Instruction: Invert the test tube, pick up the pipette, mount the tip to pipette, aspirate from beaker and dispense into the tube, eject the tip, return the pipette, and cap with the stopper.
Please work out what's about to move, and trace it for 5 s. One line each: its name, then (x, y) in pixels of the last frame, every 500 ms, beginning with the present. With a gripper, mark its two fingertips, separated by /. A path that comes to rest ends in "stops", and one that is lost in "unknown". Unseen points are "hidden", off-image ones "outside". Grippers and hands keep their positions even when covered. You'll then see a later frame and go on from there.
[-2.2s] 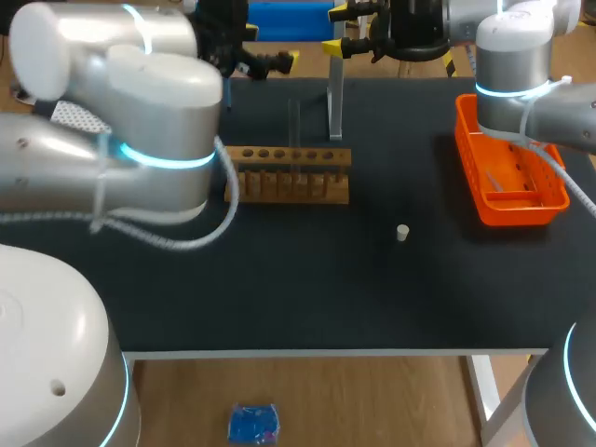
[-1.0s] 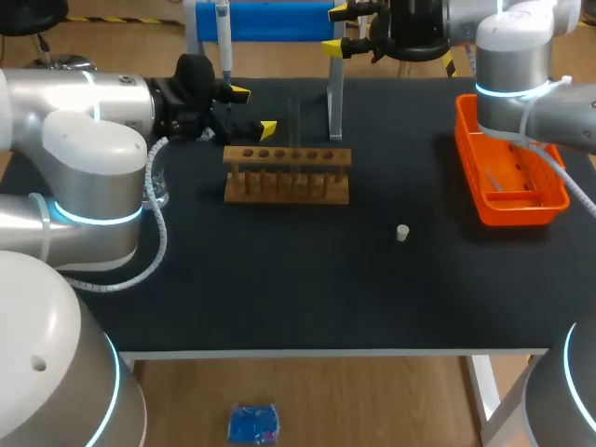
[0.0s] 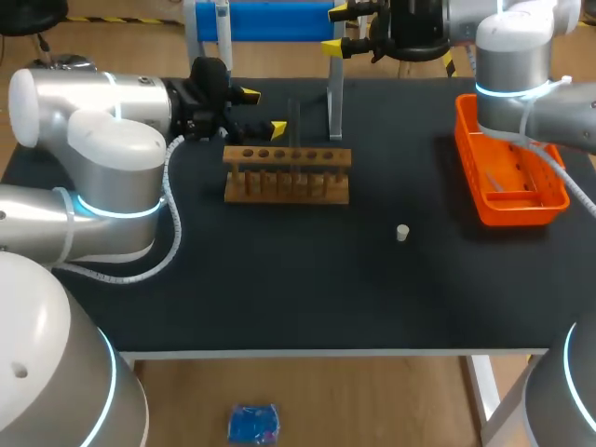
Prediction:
robot's right gripper: (319, 46)/(325, 18) (327, 51)/(332, 22) (389, 93)/(391, 62) (429, 169)/(429, 136) (422, 219)/(426, 185) (422, 242)/(425, 207) (418, 250)/(420, 215) (409, 248)/(411, 218) (404, 244)/(405, 220) (400, 240)/(401, 224) (397, 239)/(399, 223)

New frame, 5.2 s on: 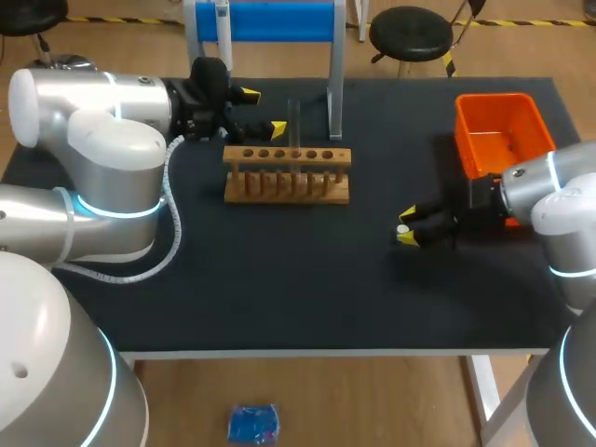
small white stopper: (402, 233) (402, 233) (402, 233) (402, 225) (399, 186) (374, 126) (336, 92) (312, 88) (299, 91) (293, 95) (294, 99)
robot's right gripper: (397, 239)/(398, 223) (395, 238)/(396, 223) (394, 235)/(395, 229) (394, 234)/(395, 227) (393, 194)/(393, 187) (372, 125)/(373, 118) (326, 90)/(327, 83) (300, 90)/(300, 83) (288, 91)/(288, 84) (285, 95)/(285, 88) (286, 101)/(286, 94)

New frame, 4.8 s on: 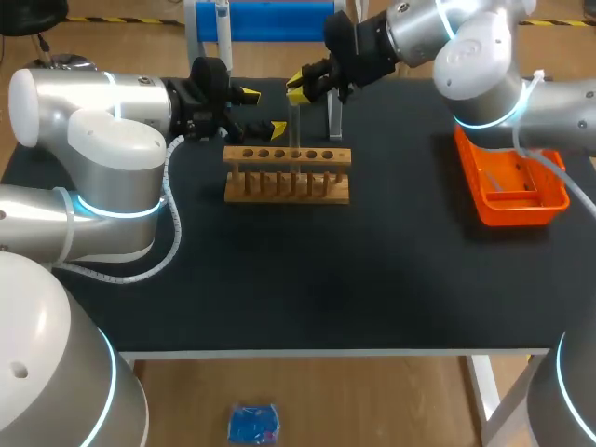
robot's right gripper: (286, 98)/(286, 91) (287, 103)/(287, 97) (286, 104)/(286, 98) (287, 106)/(287, 100) (287, 111)/(287, 97) (288, 113)/(289, 80) (293, 103)/(292, 72) (296, 93)/(293, 73) (292, 85)/(292, 85) (286, 88)/(286, 88) (283, 93)/(283, 92)

